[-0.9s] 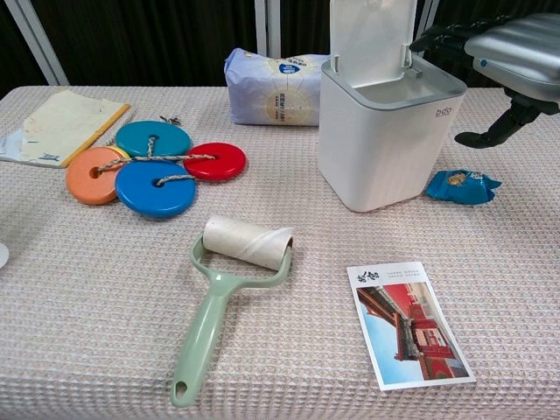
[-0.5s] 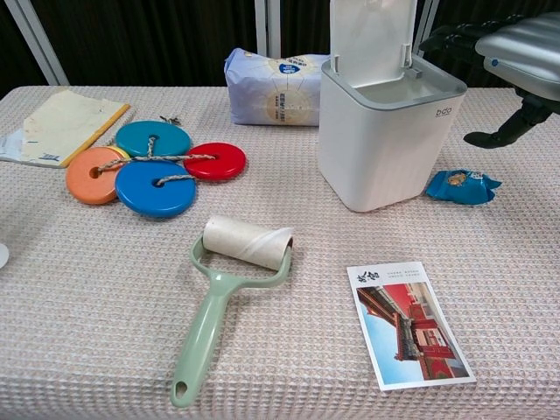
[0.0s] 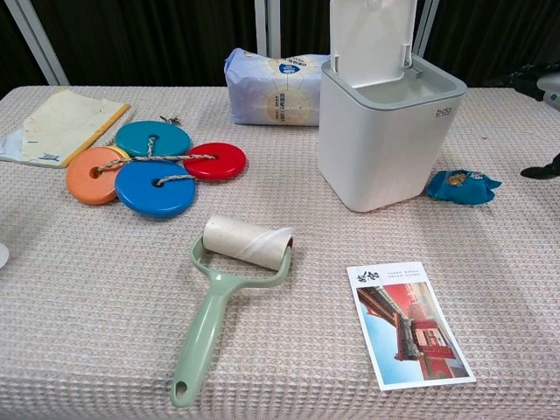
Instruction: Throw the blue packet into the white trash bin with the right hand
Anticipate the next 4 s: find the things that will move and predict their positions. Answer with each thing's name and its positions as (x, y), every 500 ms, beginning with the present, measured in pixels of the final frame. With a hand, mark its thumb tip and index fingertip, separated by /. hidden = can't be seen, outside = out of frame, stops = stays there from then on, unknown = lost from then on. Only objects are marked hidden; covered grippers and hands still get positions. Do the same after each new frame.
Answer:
blue snack packet: (463, 187) (463, 187) (464, 189) (487, 179) (512, 95) (487, 29) (436, 40) hidden hidden
right robot hand: (522, 173)/(487, 83) (488, 204)/(456, 125) (469, 211)/(446, 167) (476, 197)/(467, 171) (492, 116)/(492, 86) (461, 55)/(462, 14) (408, 67)/(390, 2) (413, 78)/(401, 0) outside

